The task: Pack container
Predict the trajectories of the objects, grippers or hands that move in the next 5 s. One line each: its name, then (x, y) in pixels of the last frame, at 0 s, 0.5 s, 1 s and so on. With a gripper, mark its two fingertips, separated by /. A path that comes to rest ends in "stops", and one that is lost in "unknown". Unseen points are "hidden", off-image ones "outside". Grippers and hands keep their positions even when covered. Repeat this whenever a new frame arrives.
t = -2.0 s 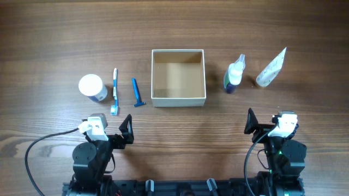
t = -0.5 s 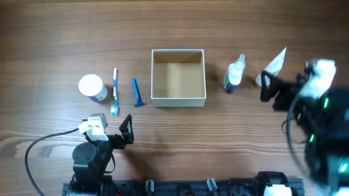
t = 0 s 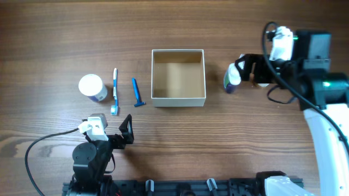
pump bottle with purple liquid: (234, 75) (234, 75) (234, 75) (234, 75) (234, 75) (235, 76) (219, 67) (191, 56) (191, 66) stops
right gripper: (237, 63)/(269, 64) (231, 66)/(260, 68) (226, 68)/(252, 72) (226, 70)/(249, 73) (227, 71)/(244, 73) (228, 72)/(243, 73) (214, 65)/(228, 66) (187, 56)/(203, 55) (183, 63)/(198, 62) (183, 58)/(205, 57) (240, 49)/(274, 50)

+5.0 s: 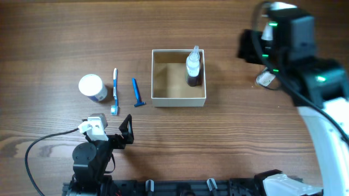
white tube: (272, 69) (272, 69) (266, 68) (252, 64) (209, 70) (196, 77) stops
left gripper: (101, 114)/(130, 114) (101, 114)/(130, 114) (101, 114)/(130, 114) (101, 114)/(130, 114) (101, 114)/(130, 114) (101, 114)/(130, 114) (101, 114)/(130, 114) (96, 109)/(124, 107) (88, 103)/(117, 99) (81, 96)/(109, 90) (81, 90)/(108, 83)
right gripper: (240, 49)/(274, 50) (267, 58)/(289, 65) (268, 61)/(278, 63) (262, 65)/(268, 61) (213, 70)/(219, 67) (194, 75)/(201, 73) (217, 61)/(238, 62) (237, 57)/(256, 55) (254, 57)/(265, 51) (272, 58)/(275, 47) (275, 58)/(277, 46)

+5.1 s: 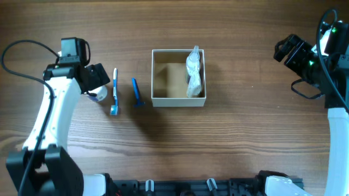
round white jar: (93, 88) (93, 88) (93, 88) (96, 79) (114, 62) (168, 62) (173, 68) stops
left gripper: (81, 89)/(109, 81) (82, 89)/(110, 81) (84, 91)/(109, 83) (85, 83)/(108, 77) (100, 66)/(123, 63) (154, 67)/(177, 67) (156, 67)/(179, 68) (125, 61)/(154, 60) (101, 76)/(129, 72) (105, 90)/(125, 87) (113, 90)/(119, 90)

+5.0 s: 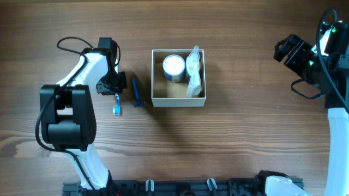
blue and white toothbrush: (116, 92) (127, 86) (152, 69) (158, 75) stops
blue razor: (137, 93) (137, 93) (137, 93) (137, 93) (137, 93) (137, 93) (137, 95) (144, 86) (159, 70) (163, 84) (164, 88)
left gripper: (113, 90)/(119, 89) (123, 85)/(129, 84) (148, 68)/(154, 68) (149, 70)/(157, 70) (128, 75)/(141, 73) (123, 85)/(135, 82) (130, 89)/(137, 88) (140, 80)/(146, 80) (156, 65)/(162, 65) (156, 73)/(165, 73) (131, 66)/(157, 66)

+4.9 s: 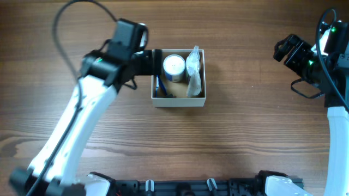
left gripper: (135, 64)/(160, 64) (101, 81)/(139, 79) (78, 78)/(113, 77) (93, 106)/(123, 106) (100, 111)/(129, 111) (98, 104)/(127, 106) (99, 104)/(128, 105) stops
right gripper: (275, 58)/(277, 46) (275, 58)/(277, 46) (275, 58)/(277, 46) (275, 58)/(277, 46) (275, 58)/(277, 46) (275, 58)/(277, 46) (275, 58)/(277, 46) (275, 58)/(277, 46) (275, 58)/(277, 47) (278, 61)/(293, 57) (272, 74)/(306, 78)

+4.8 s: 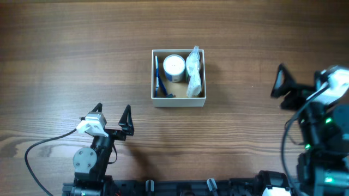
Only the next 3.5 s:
right gripper: (281, 64)/(317, 71) (257, 90)/(289, 90) (252, 96)/(284, 95) (250, 99)/(282, 97) stops

